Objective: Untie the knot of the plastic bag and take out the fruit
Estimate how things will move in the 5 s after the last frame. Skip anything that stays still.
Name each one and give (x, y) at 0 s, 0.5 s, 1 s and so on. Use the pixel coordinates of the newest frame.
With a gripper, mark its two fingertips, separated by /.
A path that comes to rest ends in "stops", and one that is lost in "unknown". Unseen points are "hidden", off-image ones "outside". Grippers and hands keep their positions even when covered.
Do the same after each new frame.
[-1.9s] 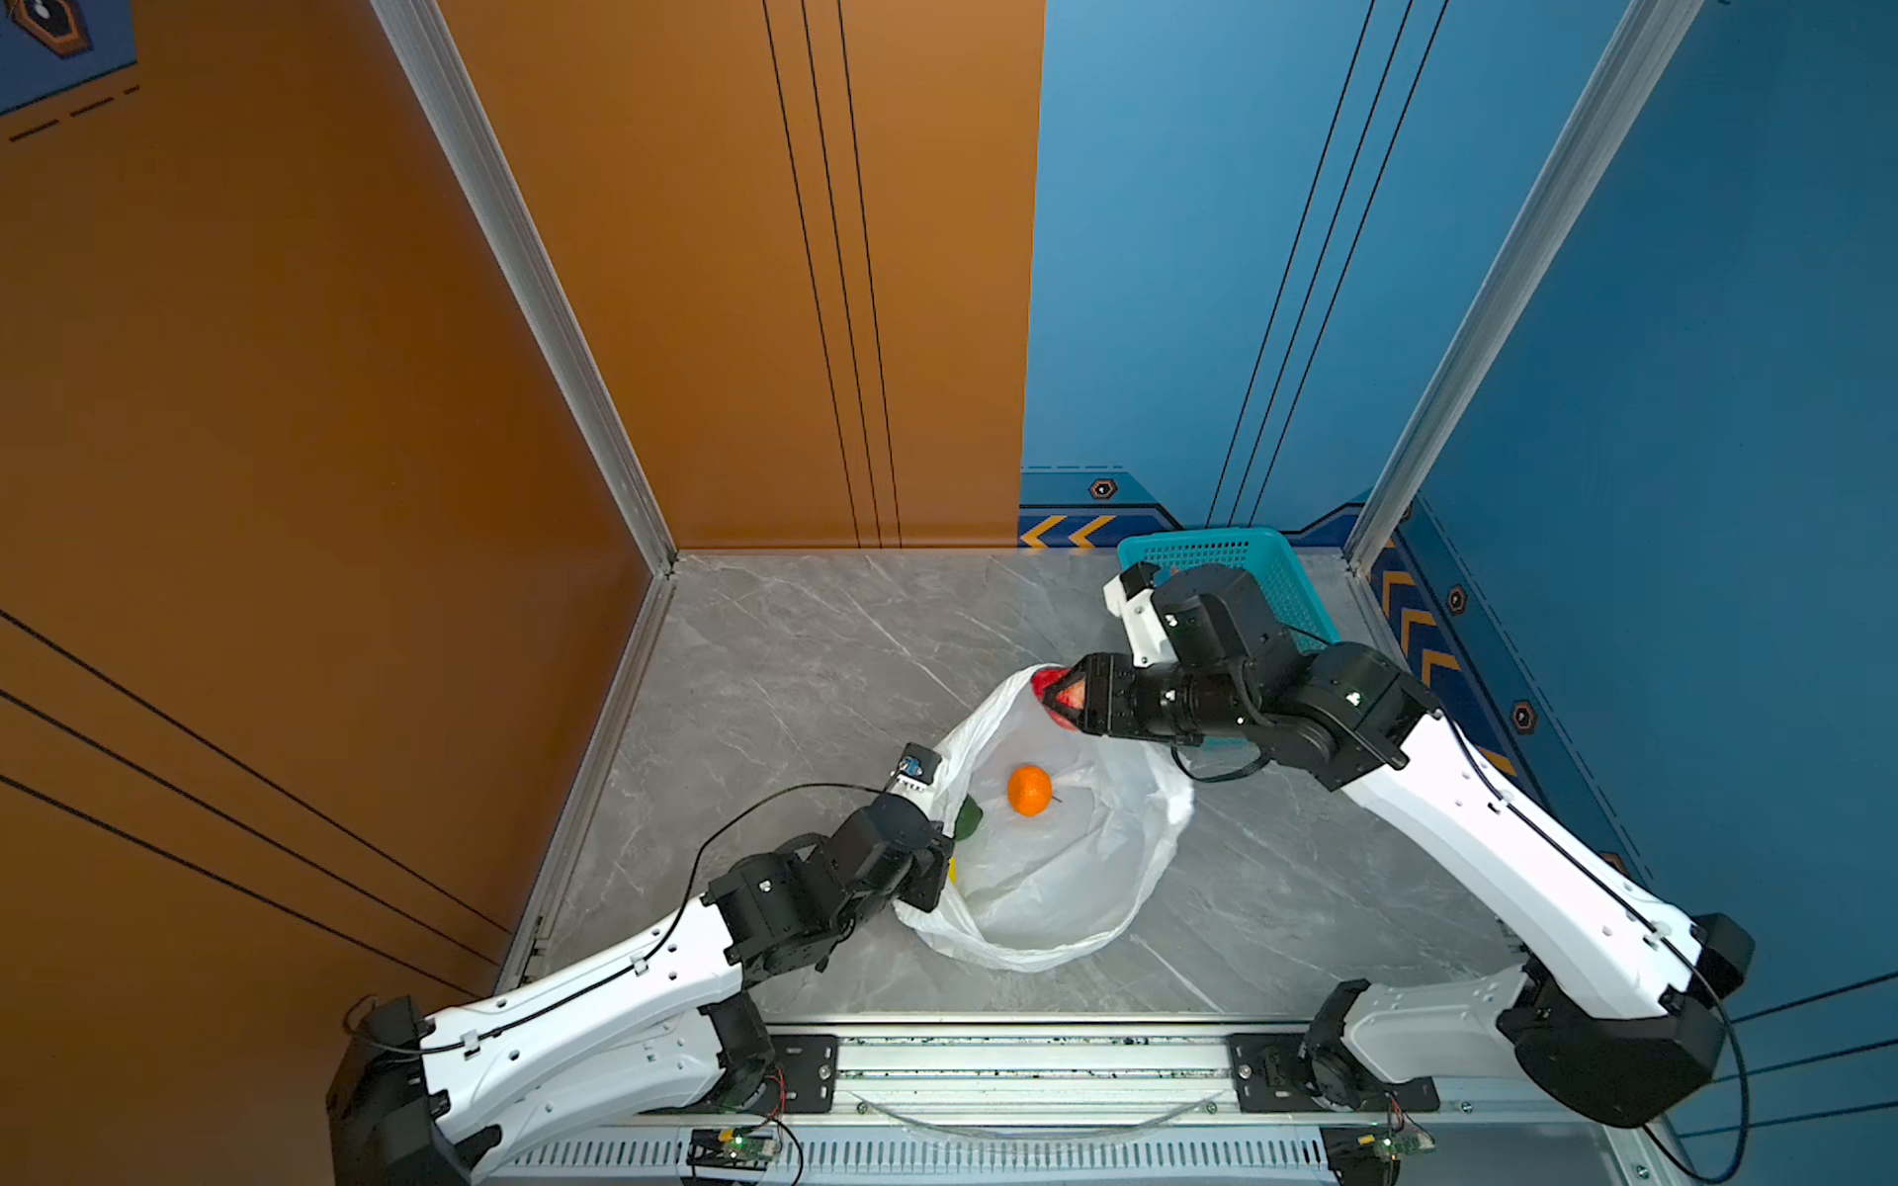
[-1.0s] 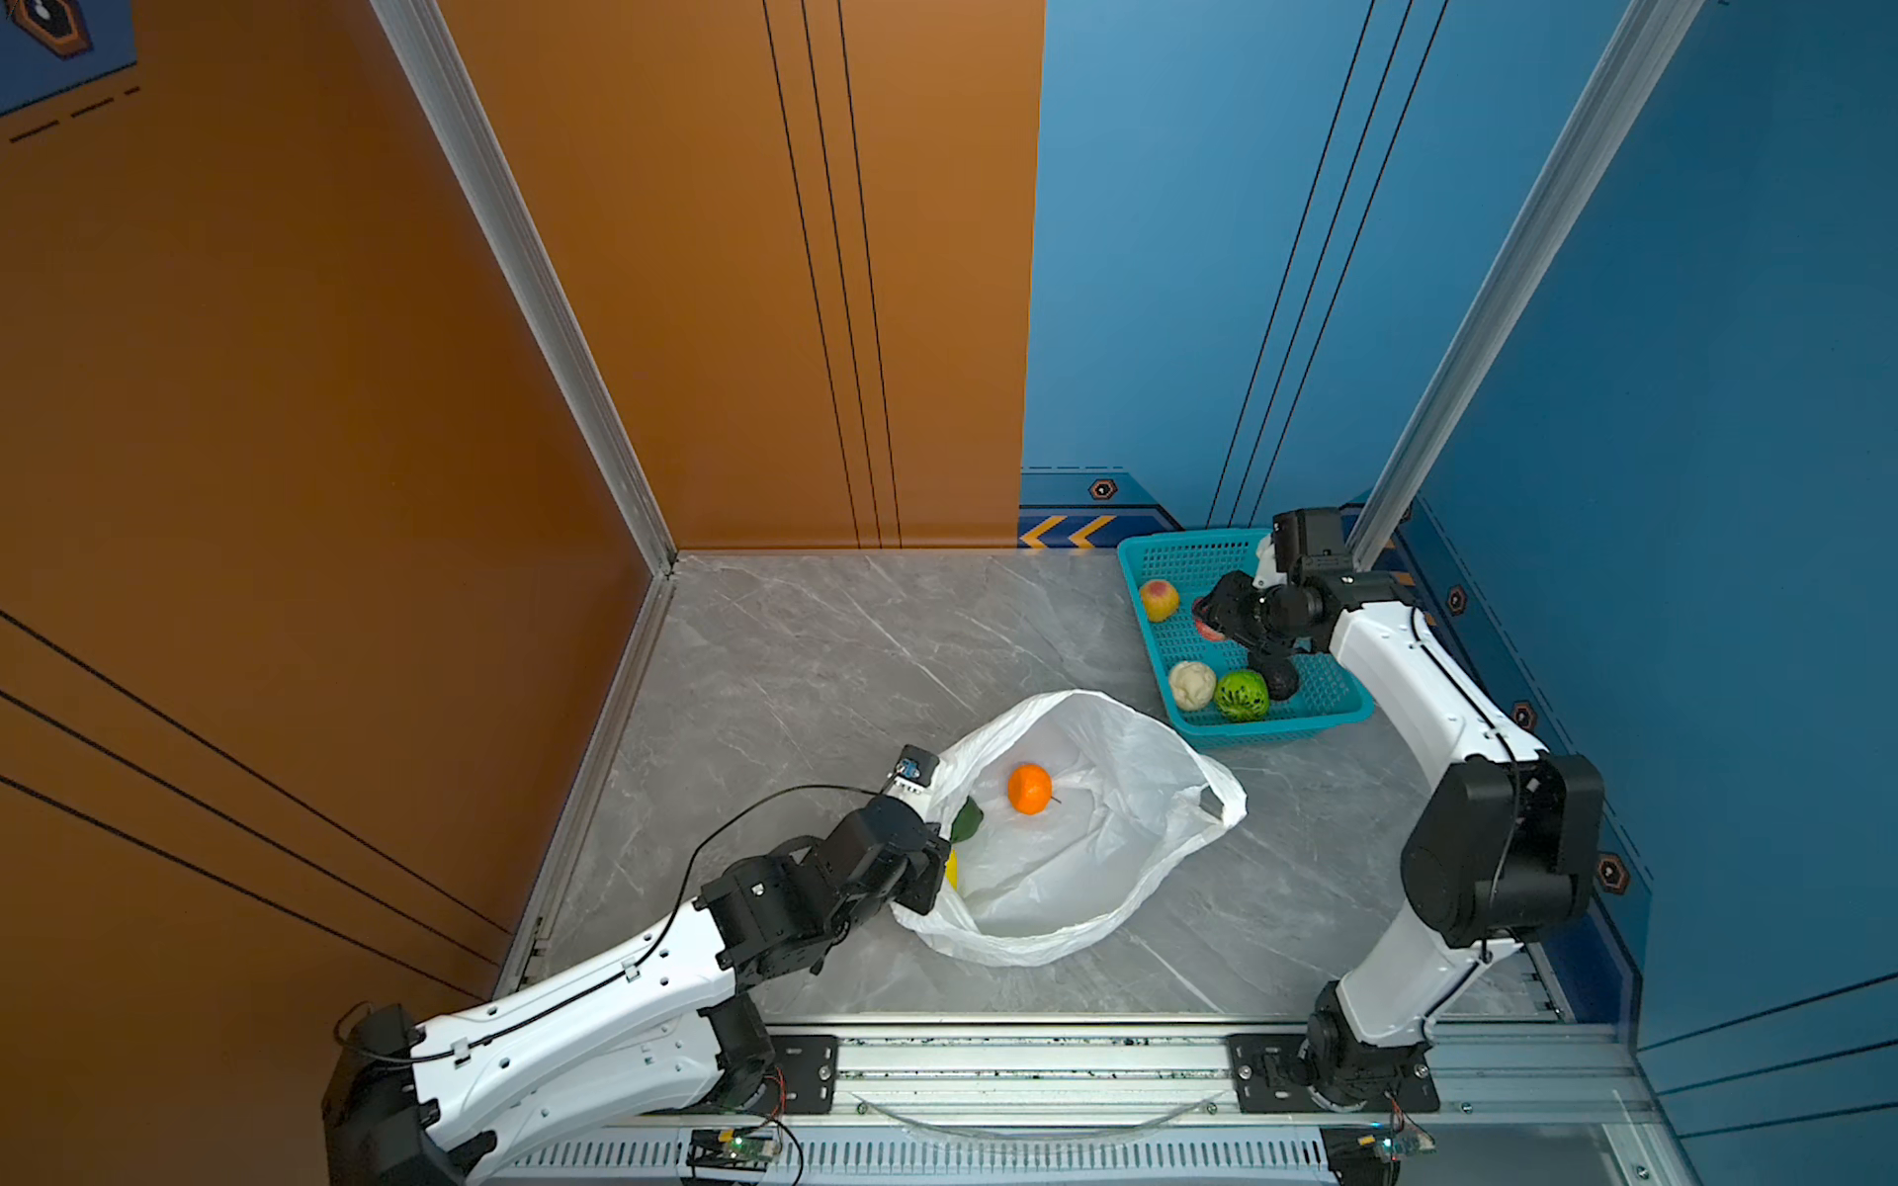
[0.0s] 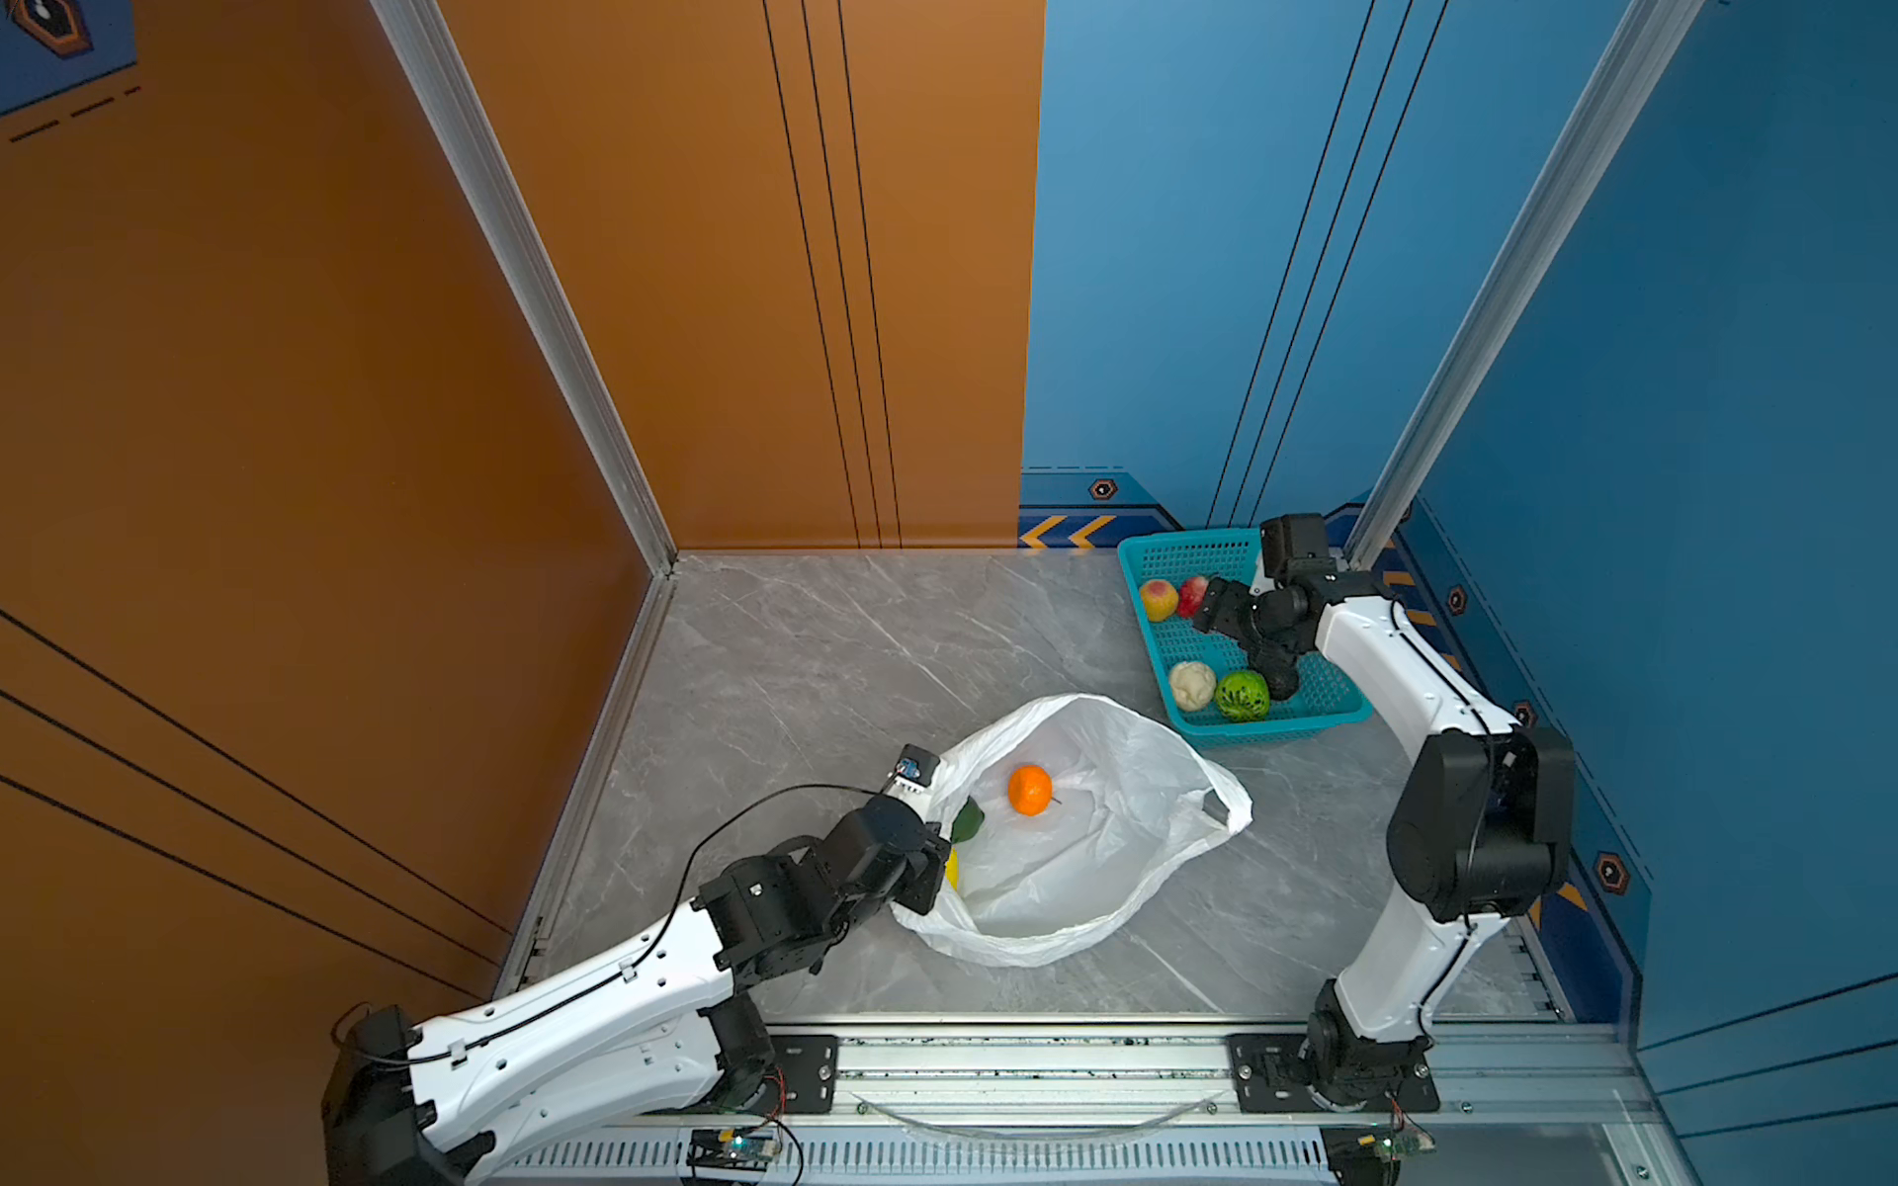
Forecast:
orange: (1029, 789) (1029, 798) (1029, 798) (1029, 800) hidden hidden hidden (1005, 836) (1043, 777) (1107, 677) hidden
robot's right gripper: (1196, 616)/(1253, 642) (1113, 614)/(1184, 617) (1032, 763)/(1106, 730) (1023, 874)/(1090, 828) (1002, 839)/(1065, 814) (999, 800)/(1059, 794) (1006, 792)/(1044, 791) (988, 811)/(1021, 806) (1005, 814)/(1039, 807) (1072, 674)/(1108, 674) (1203, 597)/(1234, 610)

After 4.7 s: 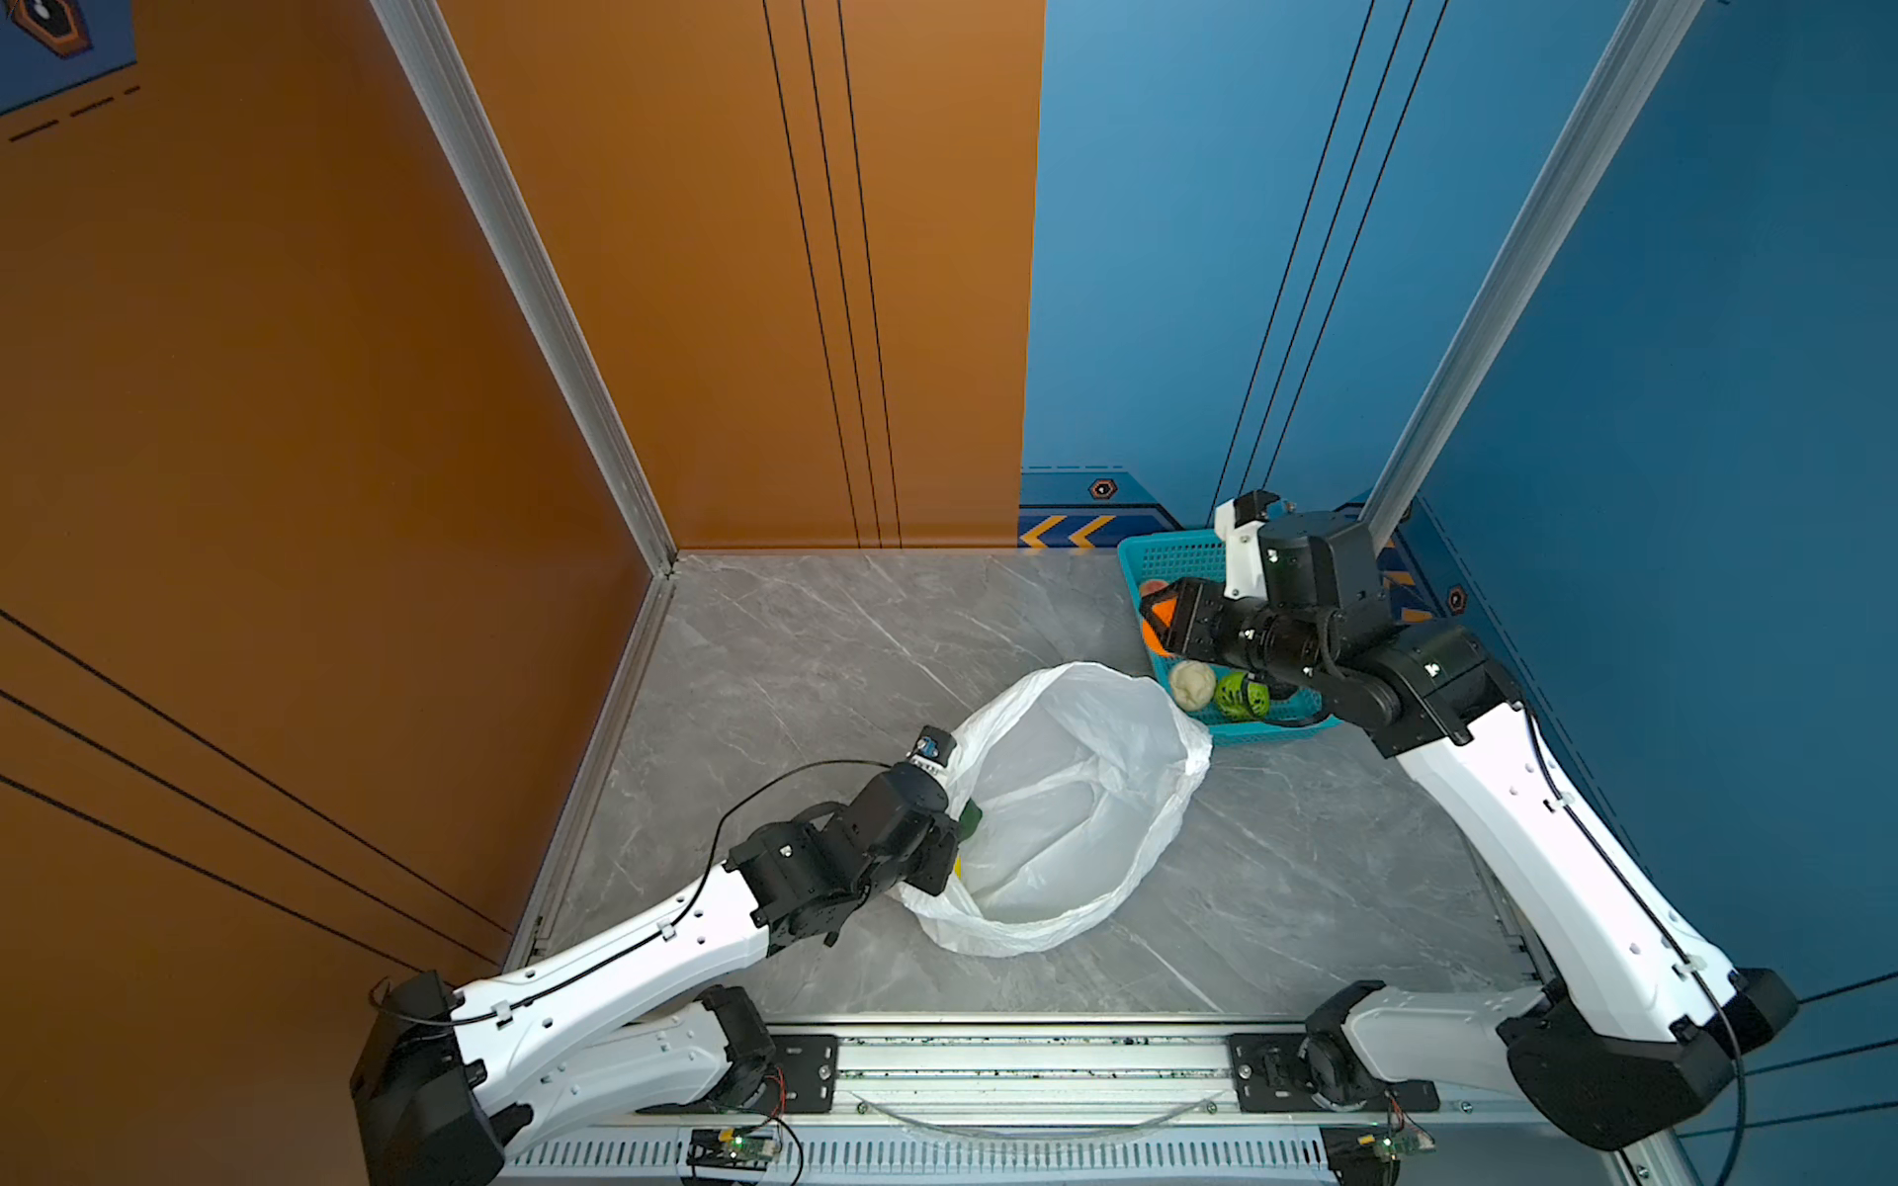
orange: (1166, 617) hidden hidden hidden hidden hidden (1243, 608) stops
robot's right gripper: (1143, 606)/(1178, 614) (1199, 611)/(1229, 624) (1197, 628)/(1239, 644) (1191, 611)/(1248, 631) (1157, 582)/(1225, 596) (1024, 715)/(1097, 691) (994, 850)/(1059, 811) (963, 894)/(1022, 863) (964, 863)/(1033, 849) (932, 833)/(999, 832) (925, 803)/(991, 809)

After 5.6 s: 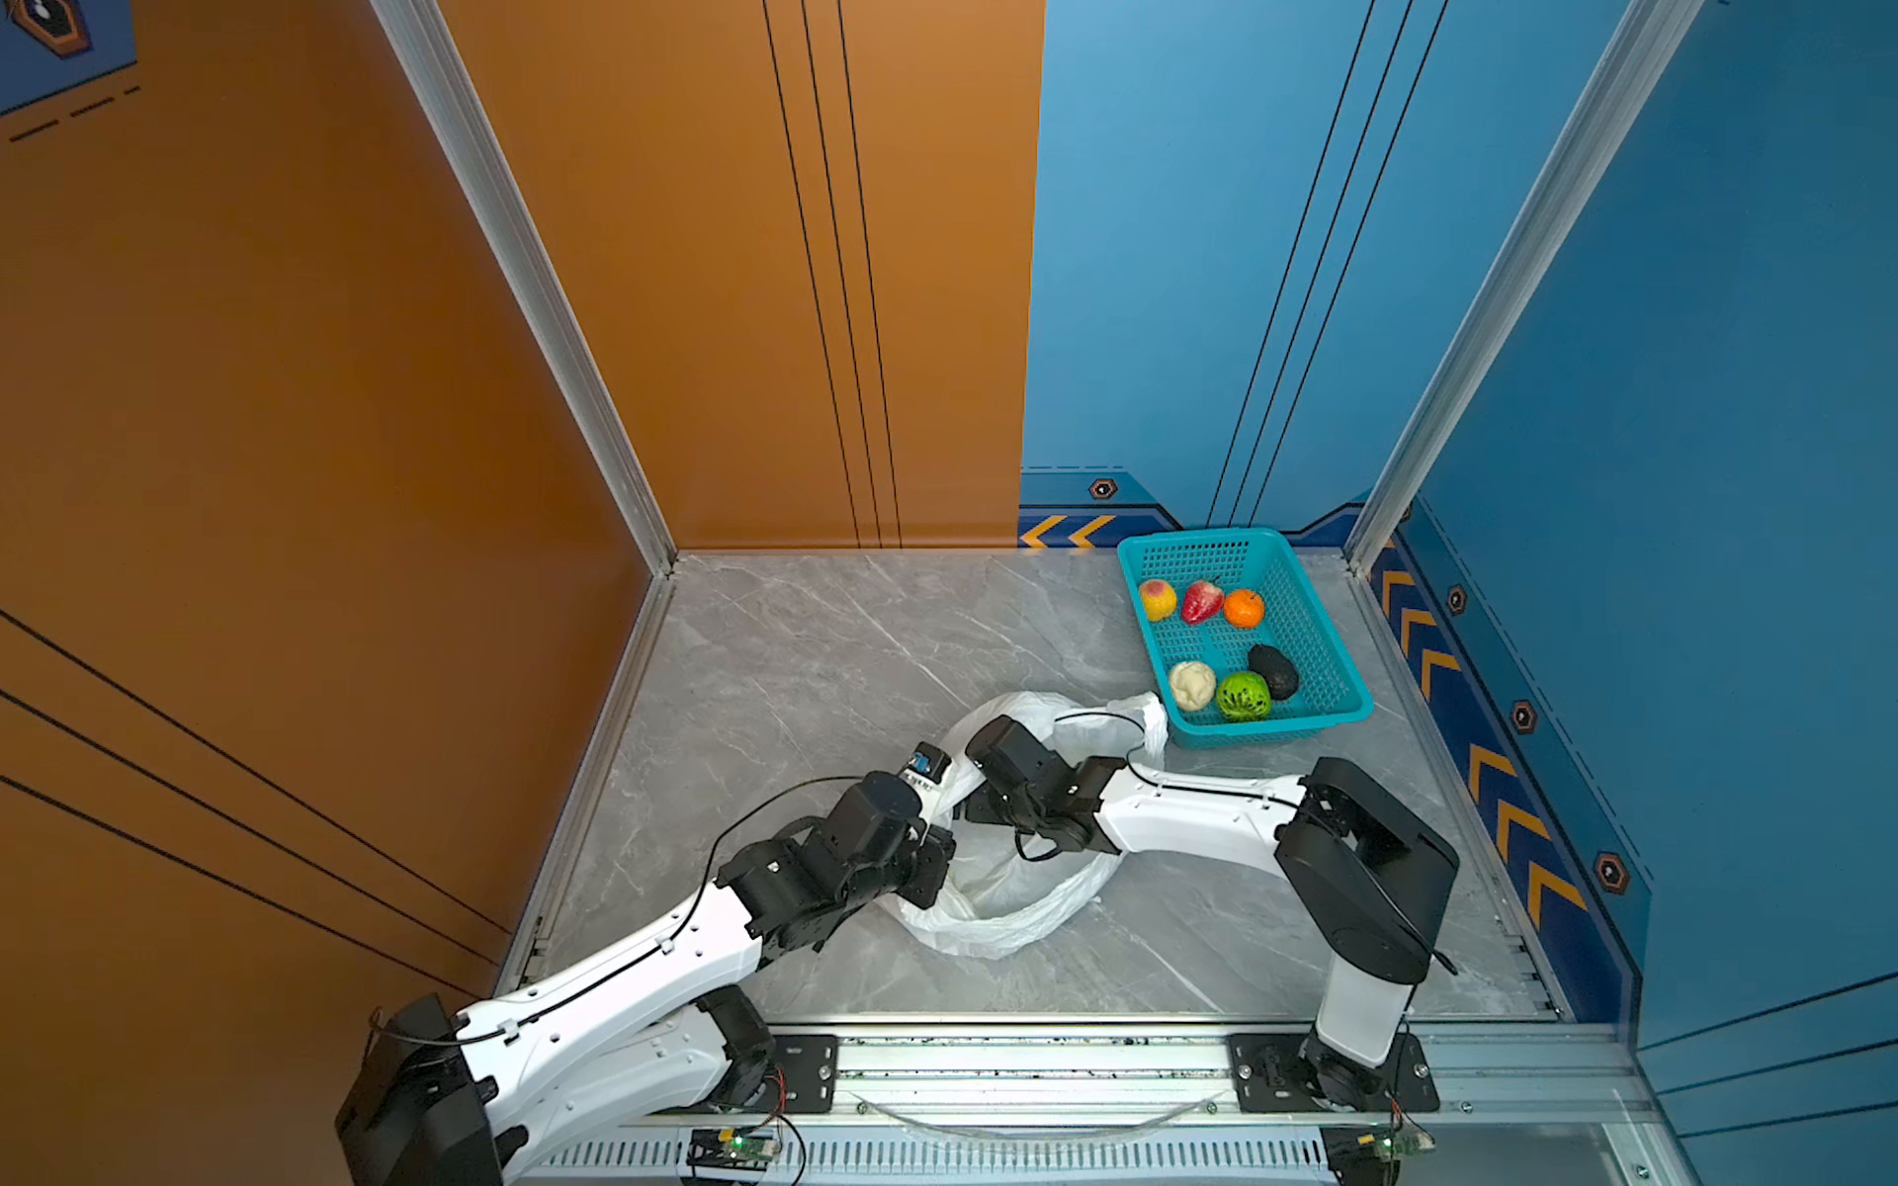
white plastic bag: (1020, 821) (1020, 816) (1015, 815) (1025, 815) (1048, 818) (1055, 816) (1050, 806) (1060, 817) (1070, 838) (1077, 858) (1082, 866)
dark green avocado: hidden hidden hidden hidden (1002, 836) (1030, 783) (1112, 673) (1204, 618) stops
robot's right gripper: (944, 785)/(1012, 792) (930, 754)/(989, 775) (938, 757)/(969, 773) (969, 766)/(1003, 781) (987, 826)/(1029, 829) (1007, 797)/(1051, 796) (1098, 669)/(1137, 681) (1211, 592)/(1243, 617) (1220, 615)/(1252, 637) (1214, 612)/(1263, 641) (1194, 600)/(1251, 628)

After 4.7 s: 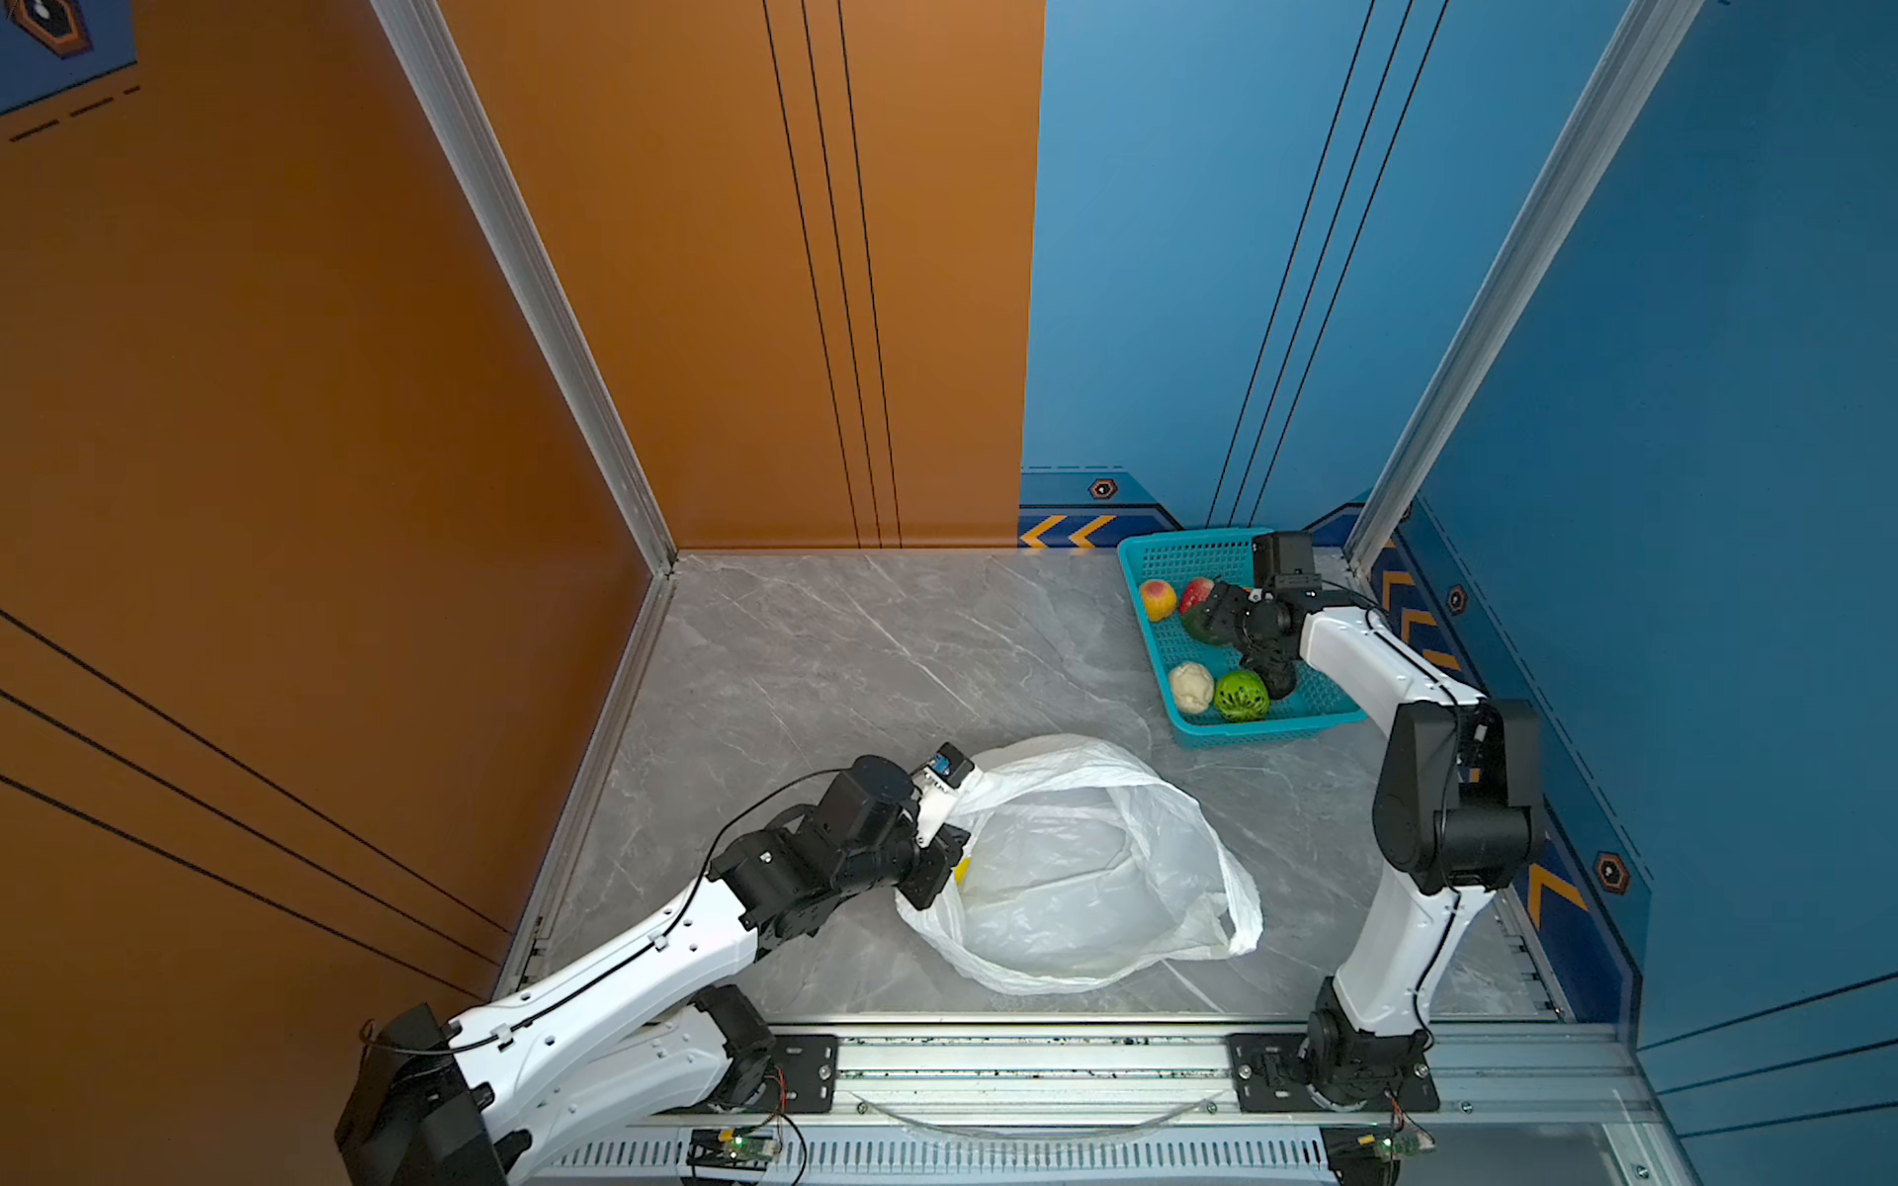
white plastic bag: (1079, 866) (1082, 866) (1084, 865) (1087, 859) (1083, 852) (1072, 844) (1062, 833) (1056, 824) (1056, 819) (1049, 823) (1040, 822)
yellow lemon: (949, 866) (969, 866) (988, 864) (988, 856) (988, 852) (985, 849) (988, 851) (993, 844) (996, 837) (996, 841) (1000, 857)
robot's left gripper: (965, 837)/(967, 838) (967, 831)/(968, 832) (971, 822)/(973, 824) (971, 802)/(973, 803) (974, 796)/(975, 797) (975, 795)/(976, 796) (981, 795)/(983, 796) (985, 793)/(986, 794) (979, 802)/(981, 803) (972, 798)/(974, 799) (957, 797)/(959, 798)
robot's right gripper: (1205, 614)/(1256, 642) (1177, 602)/(1237, 627) (1066, 721)/(1133, 715) (998, 867)/(1063, 833) (983, 908)/(1044, 871) (1006, 881)/(1070, 865) (978, 845)/(1045, 843) (963, 829)/(1031, 837) (975, 810)/(1024, 818) (985, 819)/(1021, 823) (981, 838)/(1020, 835)

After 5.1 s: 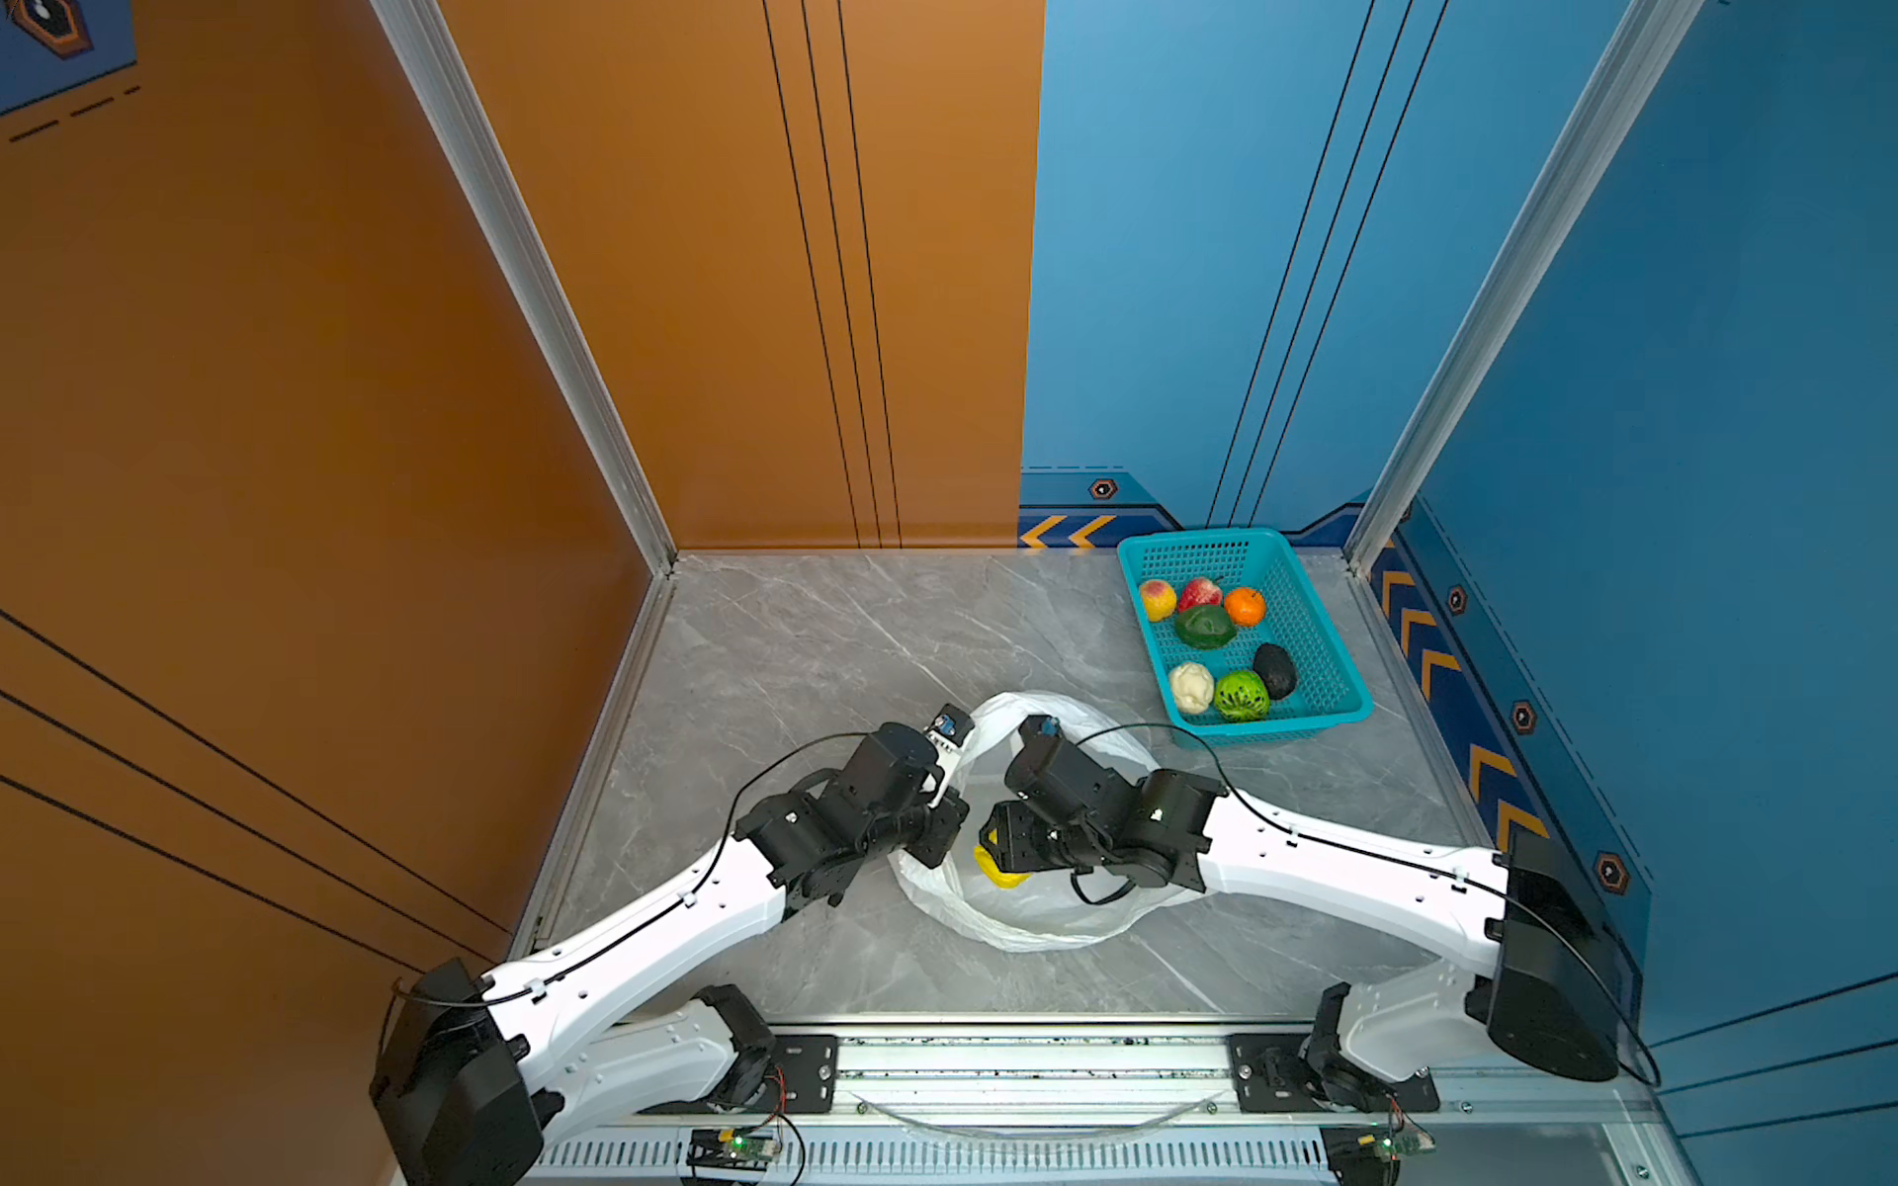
white plastic bag: (1038, 821) (1041, 819) (1044, 817) (1047, 815) (1037, 811) (997, 779) (944, 706) (919, 646) (912, 636) stops
yellow lemon: (1002, 860) (1075, 782) (1147, 704) (1219, 626) (1227, 644) stops
robot's left gripper: (955, 796)/(956, 797) (946, 794)/(948, 795) (941, 796)/(943, 798) (935, 796)/(936, 797) (928, 792)/(930, 793) (889, 771)/(891, 771) (843, 717)/(845, 717) (829, 663)/(831, 663) (810, 651)/(873, 648) (804, 672)/(876, 675) (763, 728)/(841, 730)
robot's right gripper: (984, 838)/(1024, 835) (993, 811)/(1032, 807) (1108, 636)/(1141, 650) (1210, 603)/(1241, 623) (1217, 600)/(1270, 630) (1195, 600)/(1257, 630) (1192, 649)/(1262, 678) (1199, 683)/(1270, 713) (1201, 687)/(1272, 718) (1232, 690)/(1308, 715) (1254, 712)/(1332, 728)

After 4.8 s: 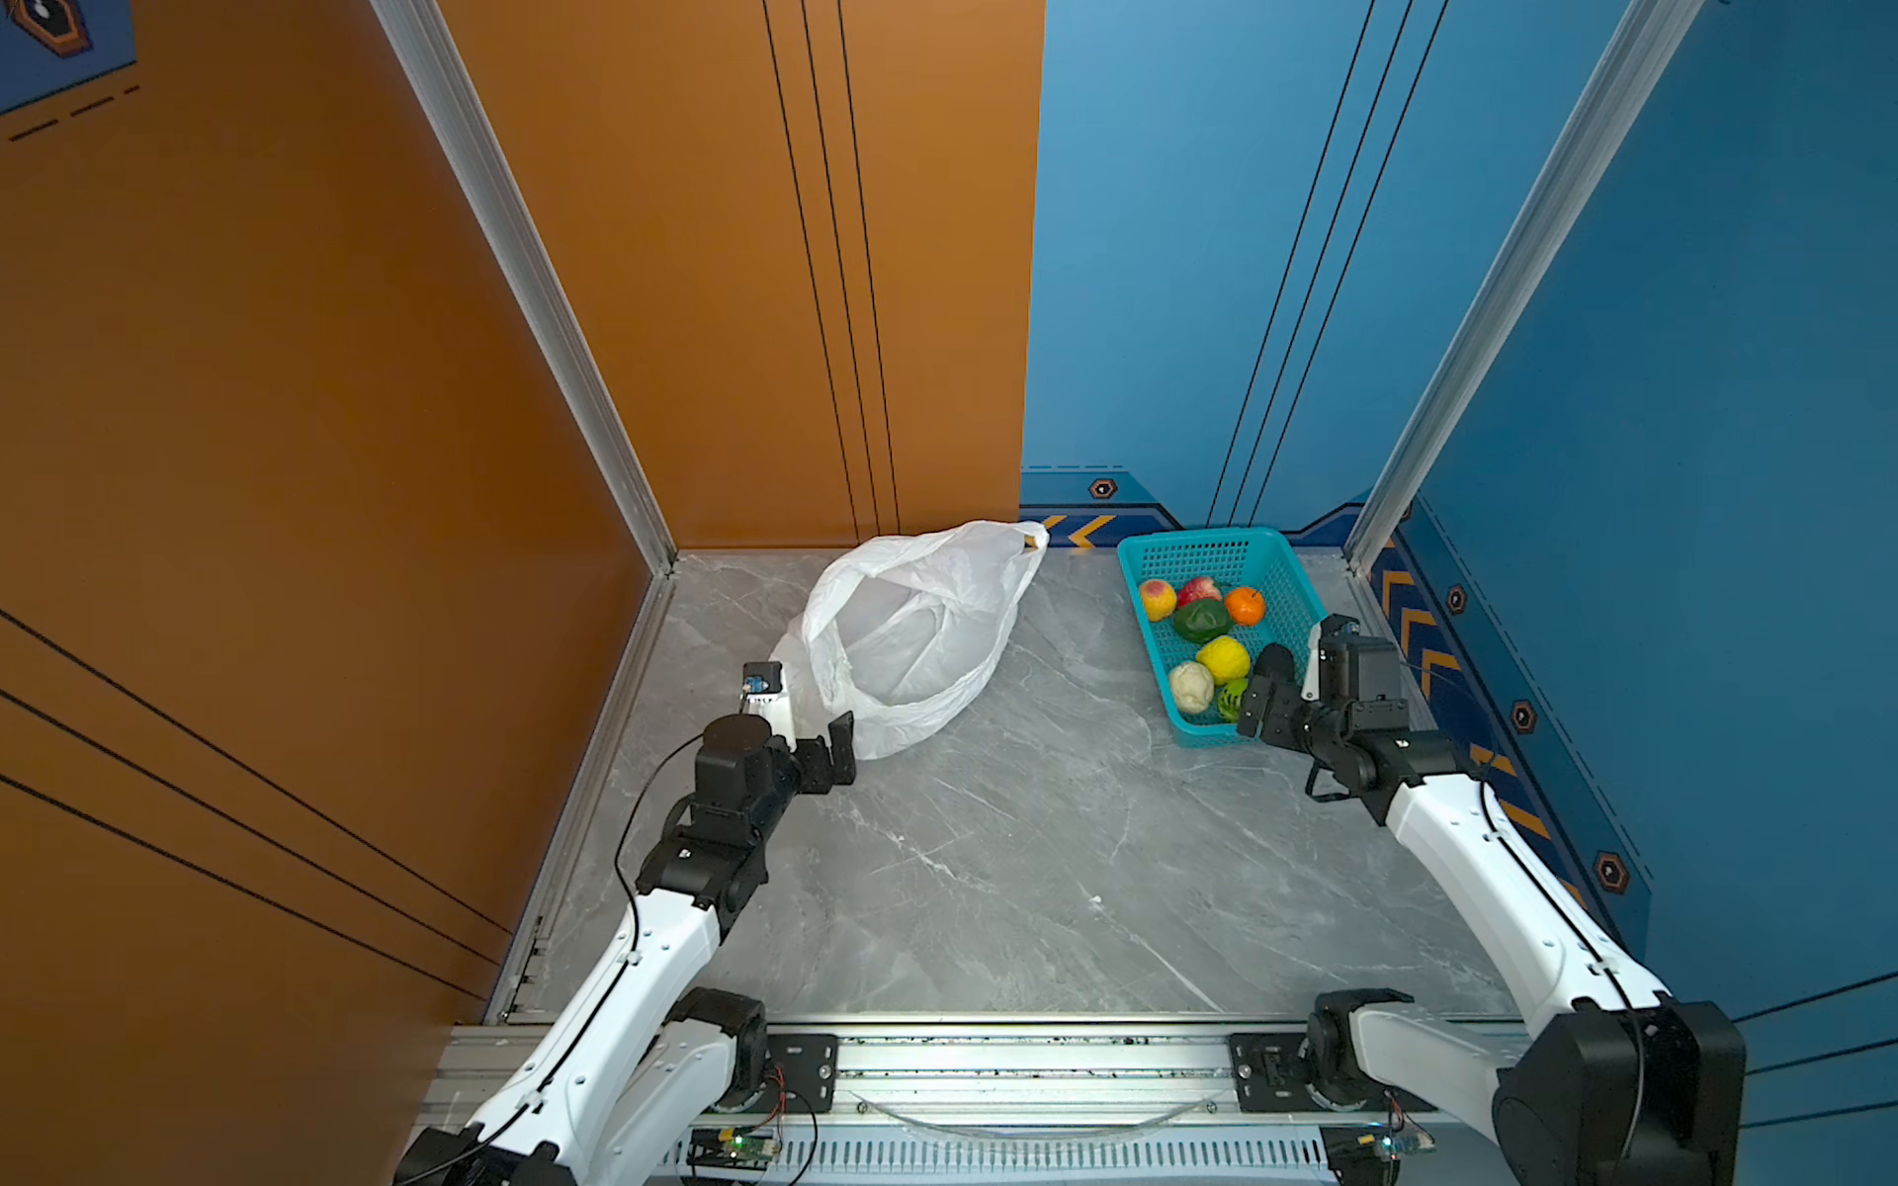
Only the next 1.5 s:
robot's left gripper: (774, 717)/(851, 717) (755, 721)/(831, 723) (740, 704)/(815, 702) (750, 719)/(822, 719)

